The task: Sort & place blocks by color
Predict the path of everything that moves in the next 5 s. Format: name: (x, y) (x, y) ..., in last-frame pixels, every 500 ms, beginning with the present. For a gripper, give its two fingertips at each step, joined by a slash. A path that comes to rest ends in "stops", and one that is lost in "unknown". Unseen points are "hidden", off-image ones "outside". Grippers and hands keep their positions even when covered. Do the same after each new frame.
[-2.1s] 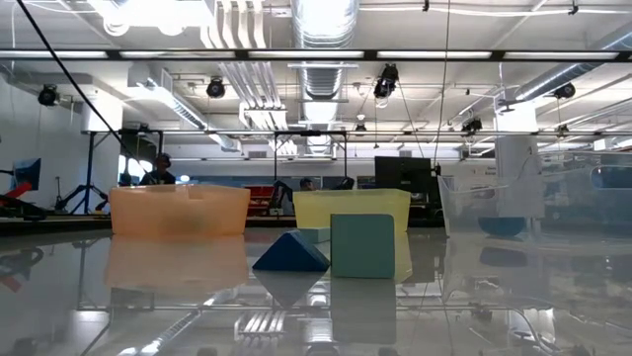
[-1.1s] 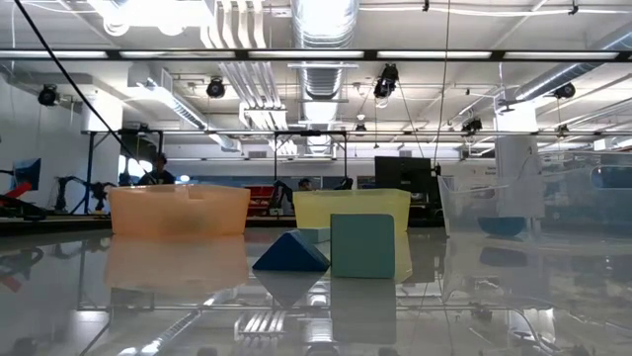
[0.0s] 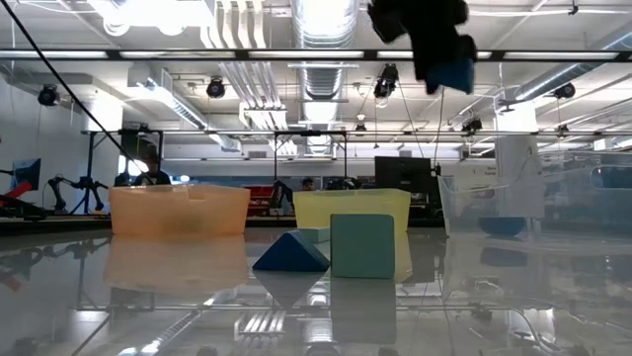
blue rectangular block: (450, 76) (534, 159) (547, 199) (543, 223) stops
robot's left gripper: outside outside outside outside (201, 70)/(210, 32) (196, 84)/(199, 43) stops
robot's right gripper: (426, 78)/(433, 89) (514, 177)/(524, 178) (511, 188)/(527, 186) (480, 164)/(498, 166) (418, 94)/(437, 108) outside/(388, 27) outside/(428, 20) (380, 79)/(395, 118) (357, 166)/(376, 192) (353, 205)/(374, 221) (344, 173)/(364, 195)

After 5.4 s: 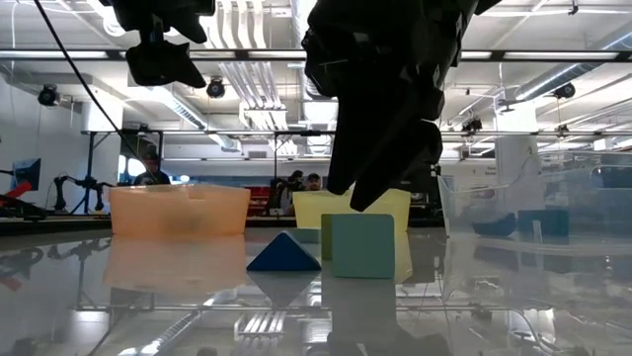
yellow cube block: (345, 237) hidden hidden hidden (336, 179) (337, 138) (356, 158) (375, 178) (387, 190) stops
robot's left gripper: (201, 83)/(203, 42) (202, 83)/(203, 43) (203, 82)/(204, 42) (203, 82)/(204, 42) (204, 82)/(206, 41) (206, 78)/(213, 35) (202, 80)/(216, 36) (201, 82)/(219, 39) stops
robot's right gripper: (342, 169)/(360, 192) (332, 179)/(351, 202) (343, 198)/(358, 216) (350, 215)/(359, 224) (331, 152)/(341, 163) (331, 134)/(337, 139) (371, 179)/(378, 183) (379, 191)/(385, 195) stops

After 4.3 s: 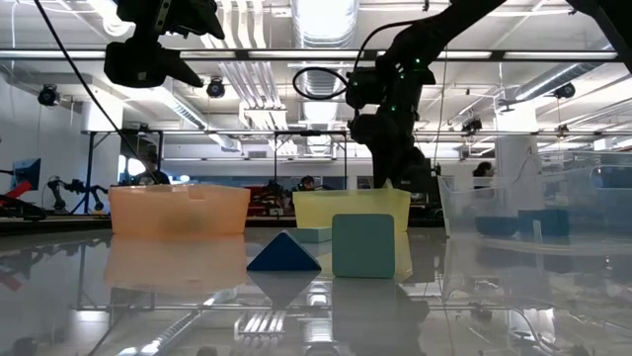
flat green block: (312, 235) (312, 235) (312, 235) (312, 235) (312, 235) (312, 235) (311, 235) (310, 235) (286, 158) (233, 122) (173, 163)
robot's left gripper: (200, 82)/(220, 40) (200, 82)/(220, 40) (205, 83)/(223, 41) (261, 65)/(280, 21) (267, 141)/(295, 120) (294, 194)/(325, 182) (299, 239)/(331, 235) (308, 238)/(322, 237) (306, 164)/(313, 161) (230, 114)/(233, 110) (155, 176)/(164, 175)
robot's right gripper: (377, 190)/(383, 194) (378, 190)/(383, 194) (372, 164)/(386, 175) (381, 50)/(395, 73) (383, 34)/(398, 59) (381, 43)/(397, 65) (381, 44)/(398, 66) (381, 45)/(398, 67) (381, 49)/(398, 69) stops

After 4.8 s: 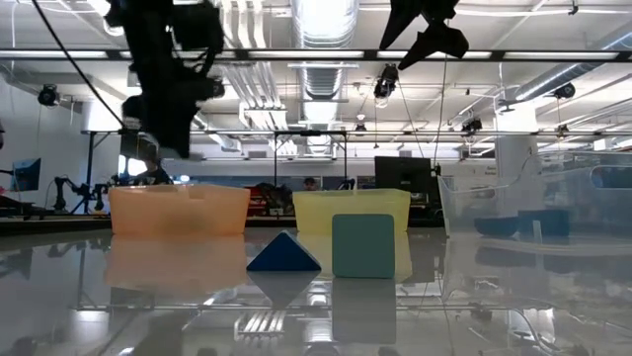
flat green block: (182, 154) (161, 175) (148, 188) hidden hidden hidden hidden hidden hidden hidden hidden
robot's left gripper: (177, 157)/(185, 155) (150, 183)/(160, 184) (148, 189)/(157, 190) (146, 185)/(162, 186) (163, 150)/(174, 137) (70, 95)/(46, 59) outside outside outside outside (175, 60)/(175, 46)
robot's right gripper: (381, 52)/(398, 71) (381, 53)/(398, 71) (382, 53)/(398, 71) (382, 53)/(398, 71) (382, 53)/(398, 71) (382, 55)/(398, 72) (382, 55)/(398, 72) (382, 55)/(398, 72) (382, 55)/(398, 72) (383, 38)/(396, 59) outside

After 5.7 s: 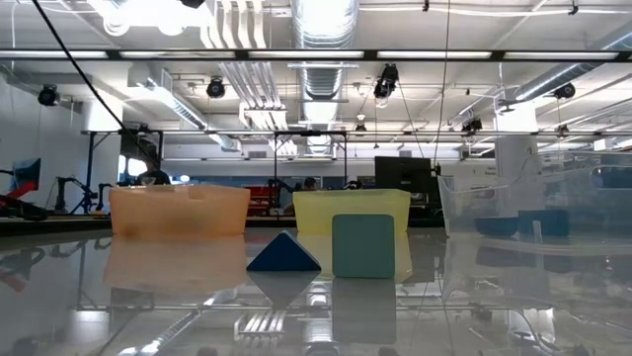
blue cylinder block: hidden hidden hidden hidden hidden hidden hidden (531, 121) (538, 195) (541, 225) (539, 226)
robot's right gripper: outside outside outside outside outside (402, 48)/(407, 60) (497, 62)/(500, 72) (489, 118)/(491, 128) (527, 182)/(530, 190) (495, 149)/(504, 162) (449, 21)/(469, 46)

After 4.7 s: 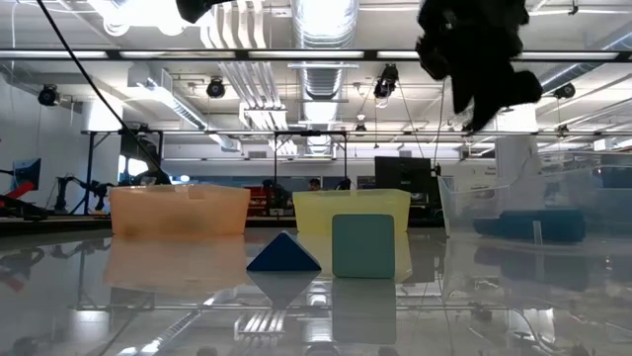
yellow rounded block: hidden hidden hidden hidden hidden hidden hidden hidden (415, 21) (379, 82) (360, 124)
robot's left gripper: outside outside outside outside outside outside outside outside (268, 2)/outside outside outside
robot's right gripper: (463, 107)/(477, 124) outside outside outside outside outside outside outside (413, 0)/(427, 19) (375, 73)/(384, 84) (352, 130)/(360, 136)

